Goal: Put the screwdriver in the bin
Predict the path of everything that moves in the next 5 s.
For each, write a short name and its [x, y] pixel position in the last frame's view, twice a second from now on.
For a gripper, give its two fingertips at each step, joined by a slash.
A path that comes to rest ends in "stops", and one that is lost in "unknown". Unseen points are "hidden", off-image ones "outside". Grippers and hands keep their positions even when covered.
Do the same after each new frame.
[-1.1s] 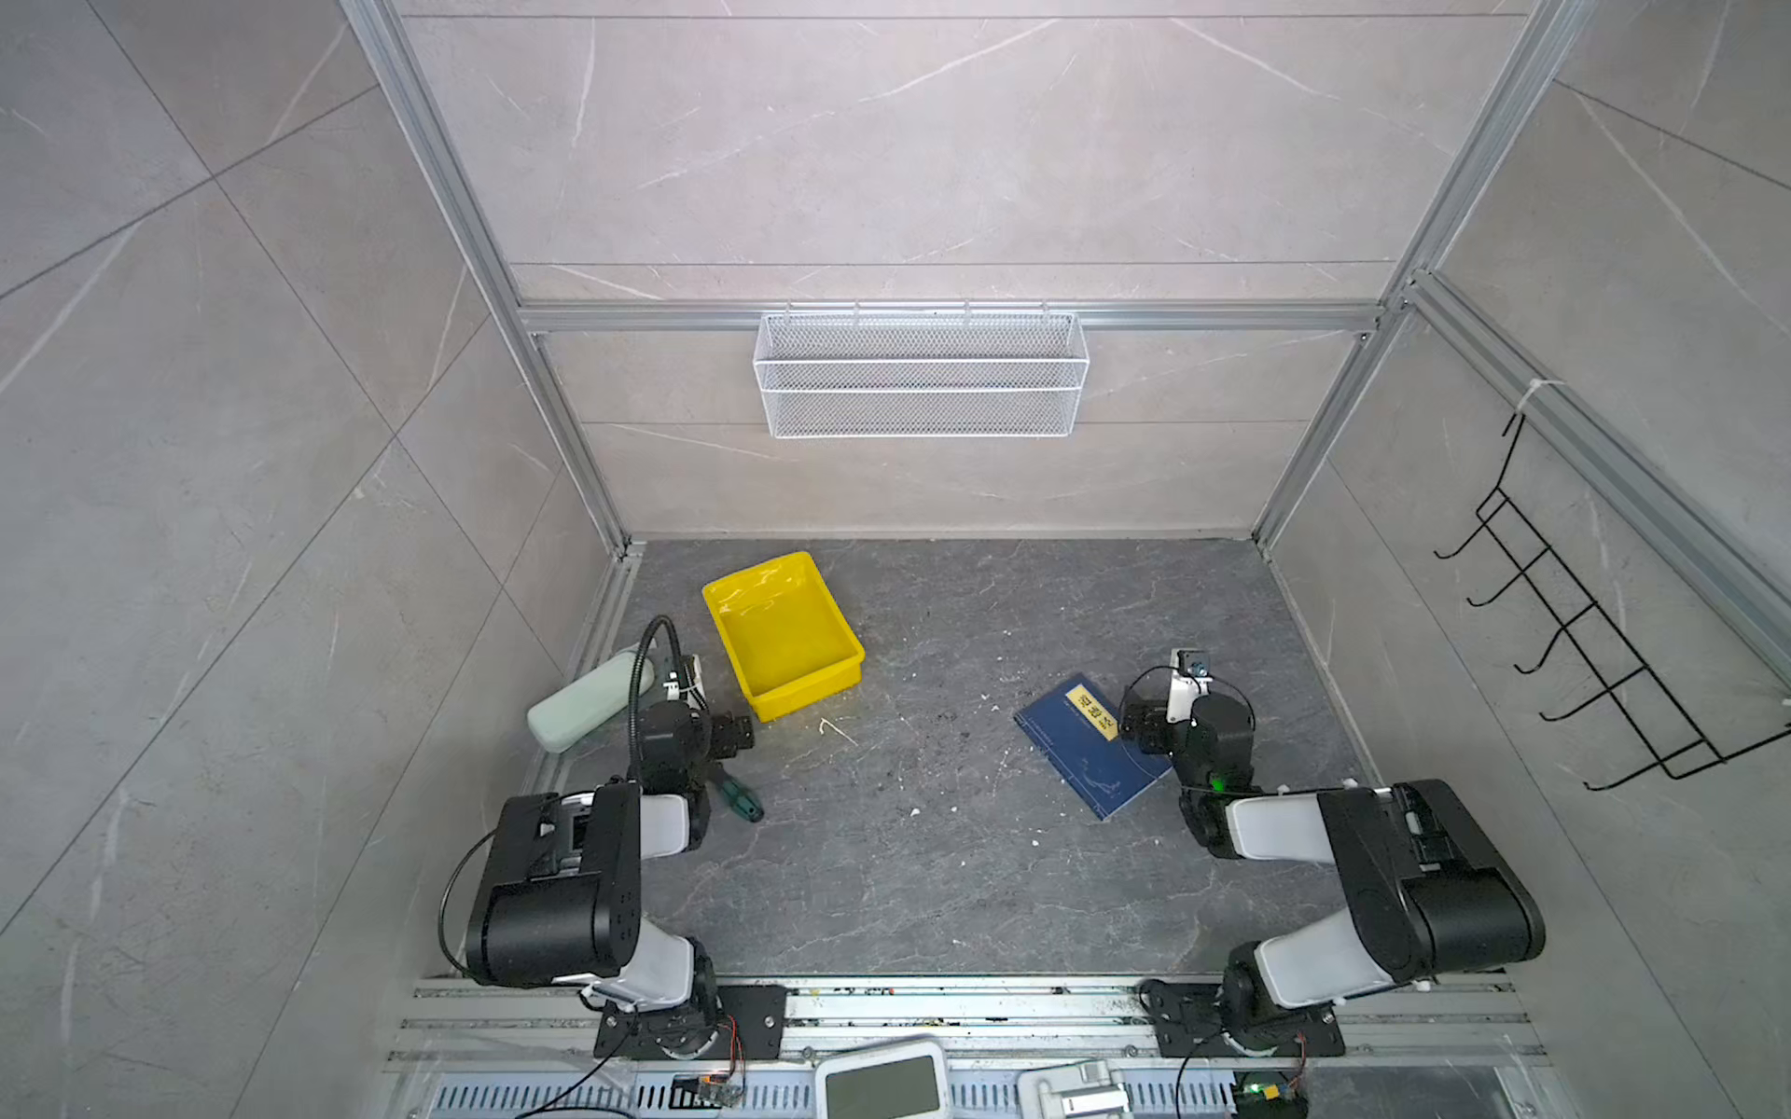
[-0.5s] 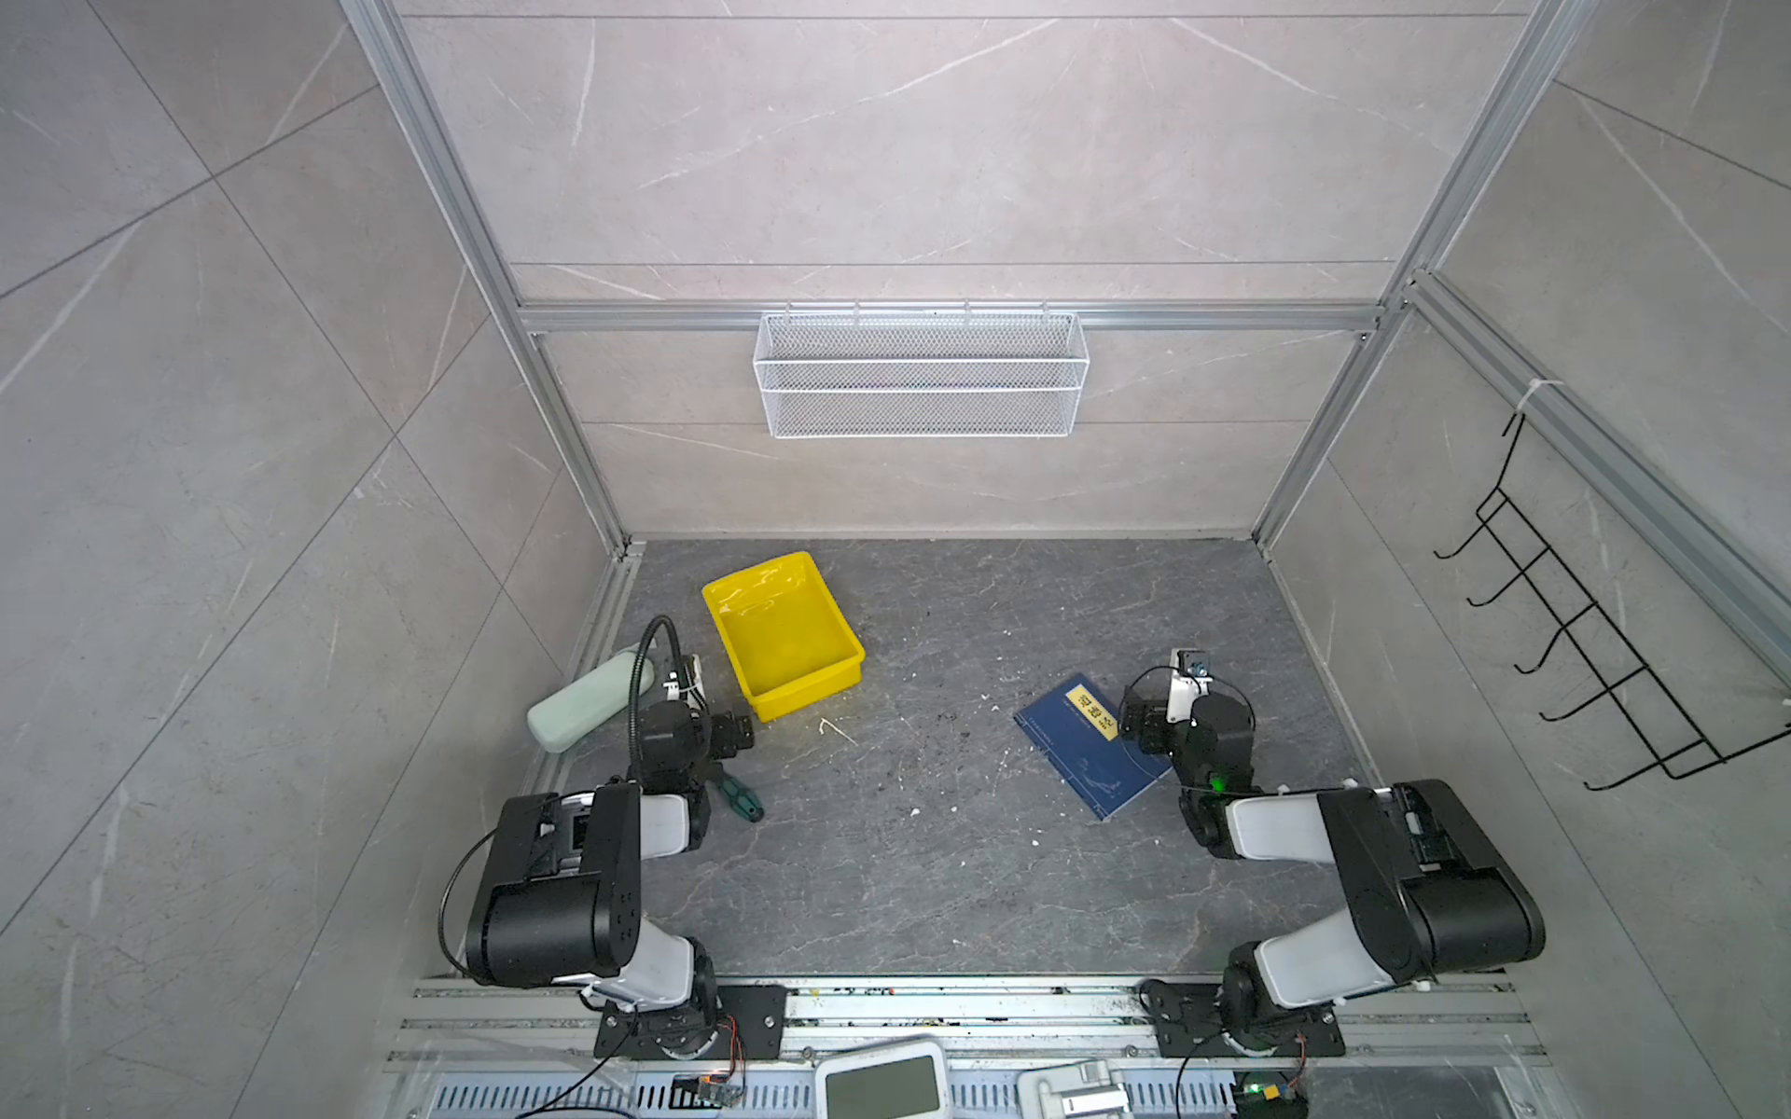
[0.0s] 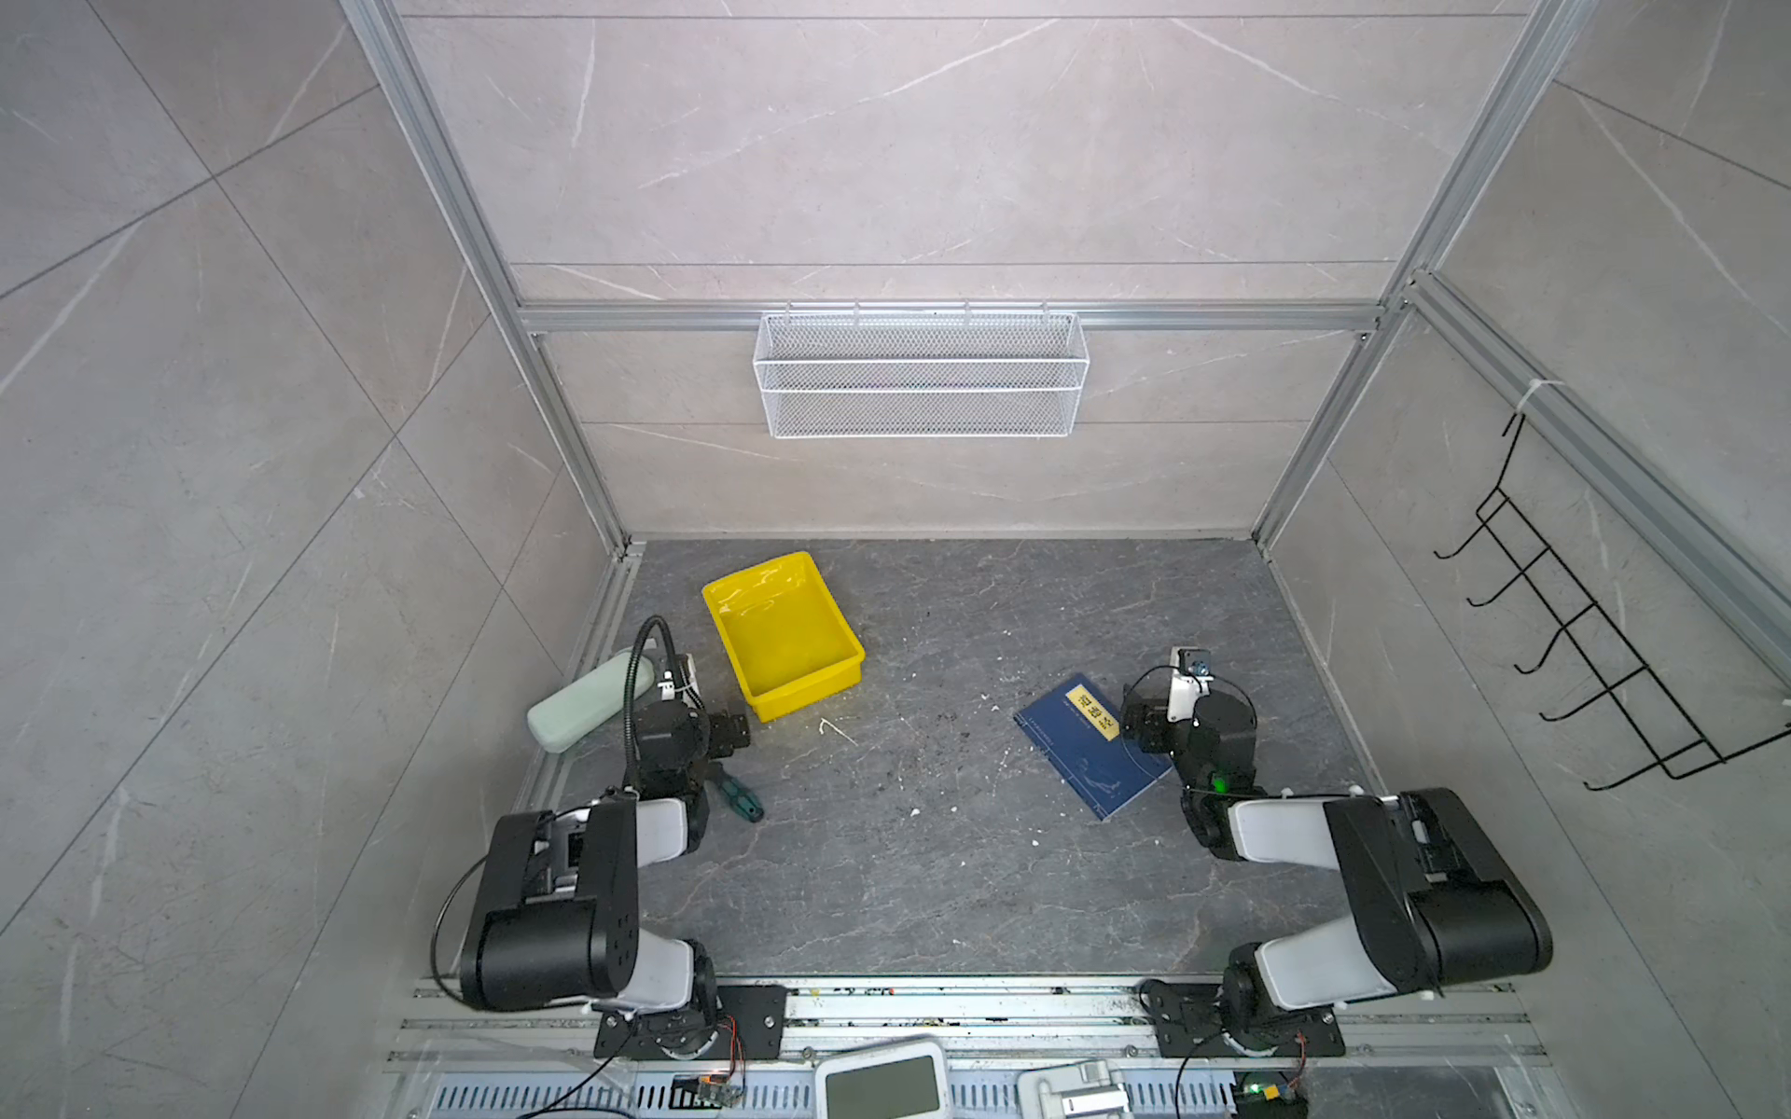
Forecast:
green-handled screwdriver: [730, 786] [730, 786] [730, 786] [730, 786] [730, 786] [730, 787] [727, 785] [722, 746] [736, 696] [759, 664] [772, 646]
left gripper: [649, 722]/[742, 722] [661, 666]/[750, 663] [666, 711]/[746, 710] [673, 773]/[744, 746] [689, 818]/[763, 757] [702, 808]/[755, 767] [711, 794]/[738, 776] [710, 753]/[735, 735] [725, 701]/[750, 684] [747, 667]/[773, 651] [761, 650]/[786, 636]
right gripper: [1136, 716]/[1223, 716] [1103, 708]/[1187, 699] [976, 763]/[1041, 725] [883, 810]/[937, 753] [859, 833]/[909, 767] [858, 836]/[909, 769] [856, 834]/[907, 769] [853, 810]/[908, 751] [856, 775]/[915, 724] [860, 749]/[918, 703] [852, 728]/[911, 685]

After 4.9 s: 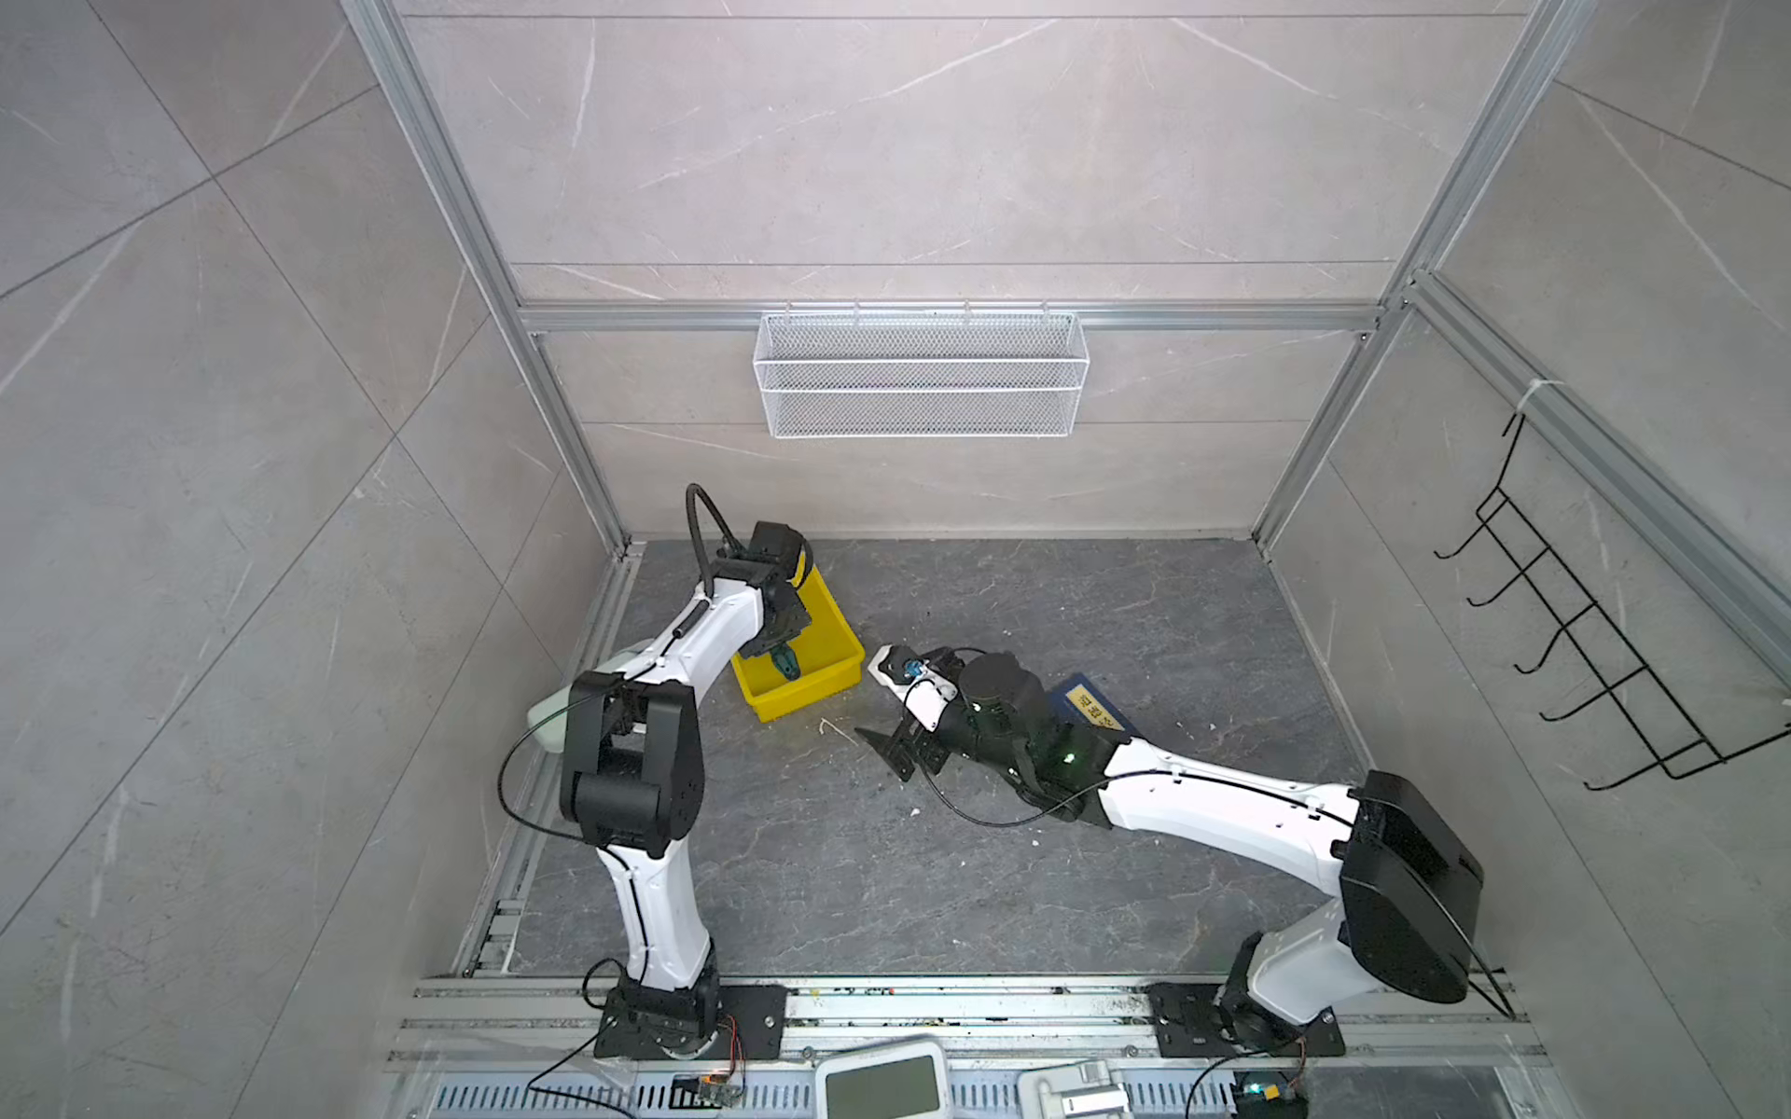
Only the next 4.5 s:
left gripper: [761, 649]/[786, 635] [761, 652]/[786, 638] [761, 657]/[789, 643] [742, 660]/[812, 627] [742, 621]/[814, 596] [716, 671]/[800, 671] [705, 733]/[789, 733] [676, 745]/[762, 745] [659, 728]/[751, 728] [658, 725]/[750, 725]
right gripper: [854, 727]/[912, 685] [848, 730]/[907, 685] [845, 736]/[904, 691] [845, 736]/[904, 691] [862, 739]/[921, 694] [907, 747]/[971, 708] [1027, 736]/[1103, 713] [1121, 728]/[1209, 726] stops

